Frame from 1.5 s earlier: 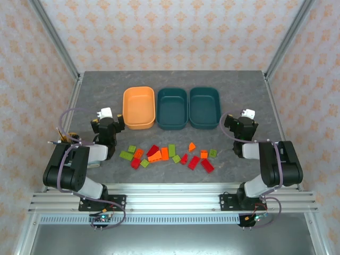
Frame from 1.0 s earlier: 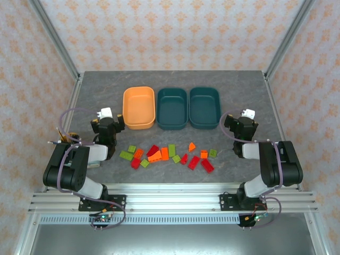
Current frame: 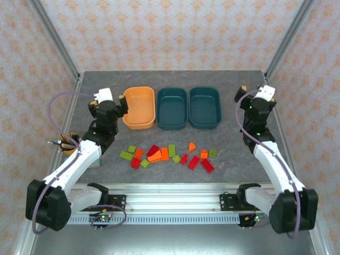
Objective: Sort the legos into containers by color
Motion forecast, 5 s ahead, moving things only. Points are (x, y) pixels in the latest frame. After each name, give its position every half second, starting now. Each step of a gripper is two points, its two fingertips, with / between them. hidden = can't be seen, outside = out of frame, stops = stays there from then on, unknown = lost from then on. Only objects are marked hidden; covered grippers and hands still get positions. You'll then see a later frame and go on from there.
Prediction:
long red brick: (207, 166) (207, 166) (207, 166) (207, 166) (207, 166) (208, 166) (207, 153) (204, 123) (204, 114) (204, 111) (204, 110)
robot's left gripper: (98, 102)/(119, 97) (98, 101)/(119, 91) (116, 134)/(137, 128) (127, 147)/(146, 143) (127, 150)/(146, 145) (127, 150)/(146, 145) (132, 148)/(150, 144) (139, 132)/(157, 126) (144, 113)/(162, 104) (134, 119)/(153, 110) (112, 153)/(126, 140)
robot's right gripper: (246, 88)/(266, 96) (245, 82)/(264, 96) (208, 140)/(226, 142) (203, 163)/(219, 162) (203, 166)/(215, 165) (204, 164)/(213, 164) (205, 164)/(211, 164) (202, 124)/(208, 124) (201, 107)/(207, 108) (198, 98)/(209, 100) (173, 135)/(184, 131)

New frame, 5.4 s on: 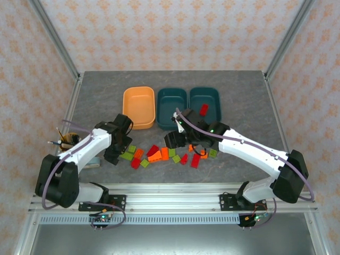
long green brick: (126, 156) (126, 156) (126, 157) (126, 157) (125, 147) (134, 114) (139, 110) hidden hidden hidden (139, 111)
robot's left gripper: (116, 160)/(125, 146) (120, 162)/(126, 150) (121, 162)/(125, 154) (121, 160)/(124, 155) (121, 150)/(124, 145) (127, 112)/(131, 108) (136, 108)/(141, 105) (132, 110)/(143, 105) (140, 109)/(155, 102) (137, 136)/(152, 130) (137, 136)/(152, 130)
robot's right gripper: (168, 141)/(179, 137) (167, 141)/(178, 138) (166, 141)/(177, 137) (166, 141)/(177, 138) (161, 140)/(172, 136) (160, 108)/(171, 109) (170, 102)/(181, 106) (187, 120)/(199, 123) (190, 143)/(203, 142) (189, 149)/(199, 146) (190, 149)/(197, 147)

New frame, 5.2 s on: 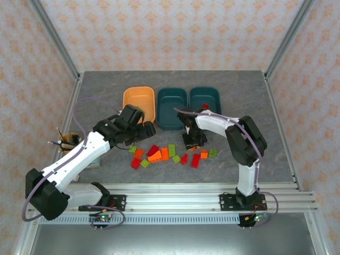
small orange sloped brick: (192, 147) (182, 123) (172, 112) stops
long red brick: (195, 160) (195, 160) (195, 160) (195, 160) (195, 160) (196, 161) (196, 156) (193, 131) (197, 122) (199, 117) (199, 118)
robot's left gripper: (137, 137)/(152, 131) (135, 127)/(151, 120) (134, 123)/(150, 116) (134, 128)/(150, 121) (142, 145)/(157, 142) (143, 146)/(158, 144) (144, 147)/(158, 144) (149, 129)/(164, 125) (154, 122)/(170, 116) (152, 123)/(167, 117) (127, 140)/(140, 130)
robot's right gripper: (190, 149)/(196, 147) (180, 122)/(186, 122) (169, 112)/(175, 112) (176, 111)/(186, 112) (196, 153)/(207, 158) (191, 156)/(203, 162) (194, 161)/(200, 163) (196, 119)/(201, 121) (198, 116)/(203, 116) (195, 118)/(202, 118) (192, 107)/(202, 107)

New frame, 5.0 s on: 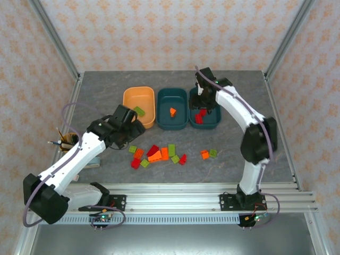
small green square brick: (133, 149) (133, 149) (133, 149) hidden hidden hidden (133, 116) (132, 120) hidden hidden hidden
robot's left gripper: (127, 140)/(141, 130) (125, 155)/(133, 142) (130, 155)/(135, 145) (131, 154)/(133, 149) (127, 127)/(131, 122) (130, 111)/(135, 109) (130, 117)/(136, 116) (127, 117)/(137, 115) (140, 114)/(157, 111) (141, 140)/(157, 137) (140, 142)/(155, 137)
robot's right gripper: (192, 107)/(202, 107) (170, 139)/(181, 137) (169, 140)/(180, 138) (169, 140)/(180, 138) (169, 129)/(180, 129) (175, 111)/(186, 113) (177, 114)/(188, 117) (182, 118)/(193, 121) (196, 156)/(211, 160) (198, 157)/(213, 159) (197, 153)/(207, 153)

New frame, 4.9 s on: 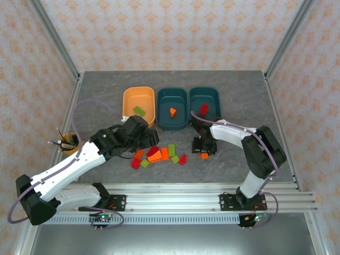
orange square brick: (204, 155) (198, 148) (185, 132) (173, 122) stops
orange studded brick: (139, 154) (139, 154) (139, 154) (139, 154) (139, 154) (139, 154) (139, 154) (138, 154) (137, 154) (142, 148) (157, 133)
robot's left gripper: (139, 142)/(155, 137) (139, 143)/(155, 139) (138, 136)/(153, 130) (129, 122)/(144, 113) (127, 129)/(142, 120) (123, 134)/(138, 127) (122, 149)/(136, 143) (126, 157)/(138, 155) (131, 155)/(141, 155) (135, 154)/(141, 154) (143, 123)/(149, 124)
robot's right gripper: (197, 153)/(207, 153) (198, 154)/(205, 155) (186, 136)/(191, 136) (168, 119)/(174, 119) (165, 118)/(174, 119) (174, 109)/(185, 110) (178, 136)/(189, 135) (179, 151)/(190, 149) (178, 148)/(189, 147) (177, 148)/(188, 147) (192, 127)/(204, 129)

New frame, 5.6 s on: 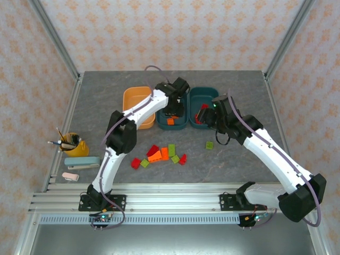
small red sloped brick: (183, 159) (183, 159) (183, 159) (183, 159) (183, 158) (186, 152) (195, 138) (206, 123) (209, 119) stops
robot's left gripper: (172, 115)/(178, 115) (171, 119)/(182, 119) (165, 107)/(178, 105) (134, 142)/(149, 139) (131, 146)/(145, 143) (132, 145)/(146, 142) (148, 131)/(161, 127) (159, 125)/(173, 121) (170, 126)/(184, 124) (194, 138)/(210, 138) (200, 142)/(216, 144)
robot's right gripper: (201, 116)/(212, 121) (203, 120)/(214, 126) (199, 131)/(211, 134) (182, 151)/(192, 156) (182, 157)/(189, 163) (185, 156)/(188, 159) (212, 114)/(215, 117) (209, 119)/(213, 120) (209, 108)/(219, 112) (232, 135)/(246, 142) (234, 153)/(248, 162)

